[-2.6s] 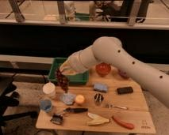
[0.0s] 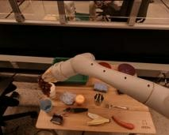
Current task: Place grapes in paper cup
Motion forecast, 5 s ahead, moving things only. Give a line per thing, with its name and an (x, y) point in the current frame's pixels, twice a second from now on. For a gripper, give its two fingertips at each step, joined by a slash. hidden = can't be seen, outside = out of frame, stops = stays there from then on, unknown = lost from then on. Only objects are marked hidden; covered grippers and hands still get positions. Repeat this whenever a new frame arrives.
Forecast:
bunch of red grapes: (45, 86) (42, 83) (40, 80) (38, 77) (38, 78) (39, 79) (41, 79) (43, 80) (44, 81) (42, 82) (43, 83)
robot's right gripper: (44, 78)/(43, 77) (40, 70)/(39, 69) (37, 69)/(36, 68) (36, 70)/(35, 69) (35, 71)/(34, 70) (36, 73)/(35, 72) (40, 73)/(39, 72) (42, 73)/(41, 73) (43, 75)/(42, 74) (41, 75)/(40, 74) (41, 77)/(40, 76)

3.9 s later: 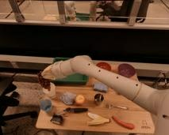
bunch of red grapes: (44, 81) (42, 82) (43, 83) (43, 85) (44, 86) (46, 86) (47, 87) (47, 87) stops
robot's right gripper: (43, 75)/(42, 74) (41, 75)/(40, 74) (41, 76)/(40, 75) (41, 78)/(40, 77) (42, 80)/(41, 79) (45, 80)/(44, 80) (46, 81)/(45, 80) (46, 82)/(45, 81) (46, 83)/(45, 82) stops

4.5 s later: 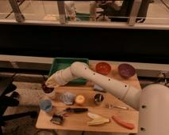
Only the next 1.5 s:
robot's right gripper: (47, 84)/(46, 83) (47, 84)/(46, 83) (49, 84)/(47, 81) (54, 87)/(44, 76)

